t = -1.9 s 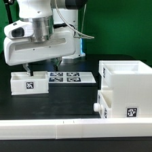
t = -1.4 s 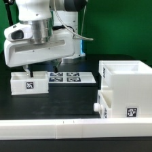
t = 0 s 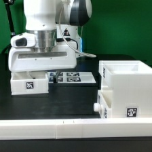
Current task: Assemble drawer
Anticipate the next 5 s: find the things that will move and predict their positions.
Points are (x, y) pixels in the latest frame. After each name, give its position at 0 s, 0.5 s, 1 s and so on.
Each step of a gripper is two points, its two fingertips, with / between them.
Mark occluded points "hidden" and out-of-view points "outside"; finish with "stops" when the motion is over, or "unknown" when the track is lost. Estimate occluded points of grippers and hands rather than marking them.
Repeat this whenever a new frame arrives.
white drawer box with knob: (30, 83) (28, 83) (28, 83) (33, 83) (37, 83) (41, 83) (44, 83) (46, 85) (57, 87) (65, 90) (80, 90)
gripper: (35, 84)/(52, 83) (42, 83)/(45, 83) (43, 83)/(44, 83) (49, 80)/(50, 79) (47, 81)/(48, 81) (44, 80)/(44, 79) (41, 80)/(41, 80) (41, 82)/(41, 82) (48, 83)/(48, 83) (56, 86)/(56, 86) (67, 85)/(67, 85)

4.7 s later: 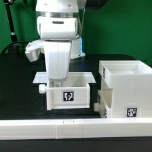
white drawer box with knob: (67, 91) (85, 91) (89, 92) (90, 91) (90, 92) (95, 92) stops
gripper: (57, 86)/(57, 86) (71, 87)/(71, 86) (75, 89)/(75, 88) (76, 87)/(76, 86) (77, 88)/(77, 87) (81, 88)/(81, 87) (82, 88)/(81, 86) (79, 75)/(77, 66) (49, 61)/(51, 53) (50, 73)/(49, 62) (43, 85)/(43, 73)

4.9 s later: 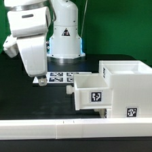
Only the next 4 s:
white drawer box with knob: (95, 91) (95, 91) (99, 91) (112, 91) (116, 91) (116, 91) (117, 91) (121, 91) (124, 90)
gripper: (42, 83)/(42, 71) (51, 88)/(52, 75) (66, 87)/(69, 73) (80, 86)/(84, 71) (88, 84)/(93, 69) (73, 83)/(77, 69) (75, 86)/(78, 71) (91, 89)/(93, 74) (77, 81)/(82, 68)

